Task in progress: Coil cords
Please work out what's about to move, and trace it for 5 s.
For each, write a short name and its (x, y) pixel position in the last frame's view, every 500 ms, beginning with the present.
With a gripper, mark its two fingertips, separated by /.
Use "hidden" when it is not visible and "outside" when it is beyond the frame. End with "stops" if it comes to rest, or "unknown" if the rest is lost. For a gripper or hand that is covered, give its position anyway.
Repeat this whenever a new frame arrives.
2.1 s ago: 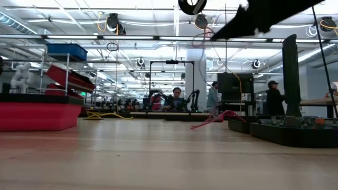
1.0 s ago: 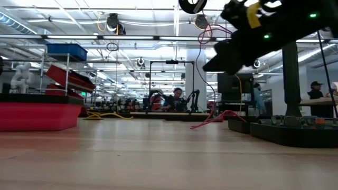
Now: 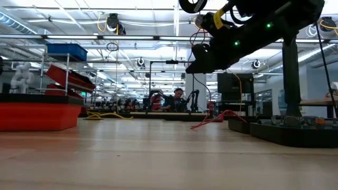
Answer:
red cord: (205, 82) (207, 88) (229, 104) (265, 112) (302, 119) (310, 120) (307, 96) (287, 104) (278, 119) (277, 122) (278, 122)
robot's right gripper: (189, 71)/(192, 70) (184, 75)/(184, 75) (225, 72)/(225, 72) outside outside outside outside (297, 26)/(292, 37) (219, 41)/(224, 42) (216, 47)/(218, 47) (209, 53)/(209, 53)

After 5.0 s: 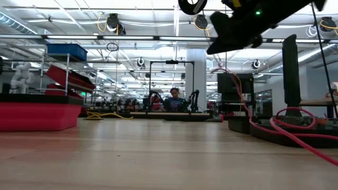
black cable spool: (192, 2) (196, 6) (197, 26) (200, 18) (203, 9) (206, 0) (208, 4) (210, 8) (211, 9) (211, 3) hidden
red cord: (278, 122) (269, 122) (264, 121) (254, 122) (243, 124) (233, 125) (233, 125) (234, 125) (235, 125) (237, 126) (234, 125)
robot's left gripper: outside outside (193, 18)/(193, 18) (190, 20)/(190, 20) (195, 7)/(195, 7) outside outside outside (204, 8)/(204, 8) outside outside
robot's right gripper: (209, 53)/(209, 53) (183, 34)/(183, 34) (181, 13)/(181, 13) (214, 24)/(214, 24) (217, 36)/(218, 36) (215, 32)/(217, 32) (217, 30)/(218, 30) (211, 36)/(212, 36) (212, 38)/(212, 38) (223, 52)/(223, 52) (202, 41)/(202, 41)

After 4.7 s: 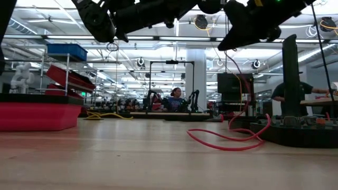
black cable spool: (211, 1) hidden (217, 15) (218, 15) (220, 27) (223, 23) (221, 9) (219, 4) stops
red cord: (237, 126) (232, 124) (226, 119) (230, 115) (243, 112) (249, 111) (247, 110) (244, 110) (243, 110) (243, 111) (240, 113)
robot's left gripper: outside (203, 3)/(203, 3) (206, 11)/(206, 11) (208, 13)/(208, 13) (210, 24)/(210, 24) (211, 21)/(211, 21) (209, 3)/(209, 3) stops
robot's right gripper: (220, 49)/(220, 49) (197, 34)/(197, 34) (190, 13)/(190, 13) outside (231, 7)/(231, 7) (254, 13)/(254, 13) (247, 44)/(247, 44) (246, 48)/(247, 49) (235, 51)/(236, 52) (230, 55)/(236, 56) (230, 58)/(234, 58)

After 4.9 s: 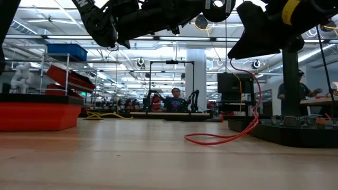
black cable spool: (218, 5) hidden hidden hidden hidden (219, 28) (219, 20) (219, 20) stops
red cord: (243, 112) (231, 115) (220, 113) (218, 109) (218, 104) (218, 100) (222, 99) (222, 99) (220, 99) (220, 99) (211, 112)
robot's left gripper: (208, 3)/(208, 3) (208, 5)/(208, 5) (209, 12)/(209, 12) (209, 20)/(209, 20) (209, 21)/(209, 21) (209, 18)/(209, 18) stops
robot's right gripper: (231, 57)/(236, 57) (213, 55)/(213, 55) (198, 39)/(198, 39) (196, 9)/(196, 9) (239, 22)/(239, 22) (243, 40)/(243, 40) (245, 72)/(246, 71) (246, 70)/(247, 70) (251, 70)/(253, 71) (243, 70)/(246, 70) (222, 83)/(222, 83)

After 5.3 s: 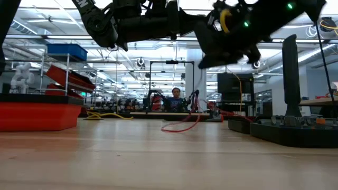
black cable spool: (218, 24) hidden (217, 27) (217, 33) (218, 32) (219, 26) (219, 23) hidden (216, 38) (217, 35) (219, 28)
red cord: (196, 111) (189, 101) (202, 98) (218, 96) (238, 99) (241, 102) (231, 106) (215, 107) (208, 103) (232, 101) (248, 100)
robot's left gripper: (209, 19)/(209, 19) (209, 21)/(209, 21) (209, 25)/(209, 25) (209, 30)/(209, 30) (209, 28)/(209, 28) (209, 19)/(209, 19) (208, 19)/(208, 19) (207, 28)/(207, 28) (207, 32)/(207, 32) (208, 30)/(208, 30) (210, 24)/(210, 24)
robot's right gripper: (202, 67)/(202, 67) (193, 47)/(193, 47) (198, 24)/(198, 24) (221, 12)/(221, 12) (244, 17)/(244, 17) (256, 55)/(256, 55) (226, 72)/(226, 72) (197, 50)/(197, 50) (206, 23)/(206, 23) (237, 31)/(237, 31) (241, 42)/(241, 42)

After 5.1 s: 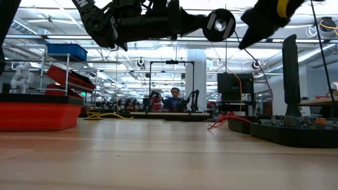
black cable spool: (219, 25) (219, 21) (219, 20) (220, 20) (220, 19) (219, 23) (218, 30) (217, 37) (218, 34) (218, 28) (219, 24)
red cord: (248, 100) (241, 100) (244, 100) (244, 100) (244, 100) (235, 101) (220, 101) (205, 101) (210, 103) (219, 106) (226, 108)
robot's left gripper: (209, 20)/(209, 20) (209, 16)/(209, 16) (209, 16)/(209, 16) (210, 16)/(210, 16) (210, 15)/(210, 15) (209, 17)/(209, 17) (209, 27)/(209, 27) (208, 33)/(208, 33) (209, 33)/(209, 33) (210, 26)/(210, 26) (209, 7)/(209, 7)
robot's right gripper: (242, 48)/(243, 48) (251, 67)/(252, 66) (248, 70)/(249, 69) (247, 67)/(250, 67) (241, 71)/(244, 70) (218, 76)/(218, 76) (201, 61)/(201, 61) (194, 37)/(194, 37) (229, 35)/(229, 35) (241, 45)/(241, 45) (240, 55)/(241, 54)

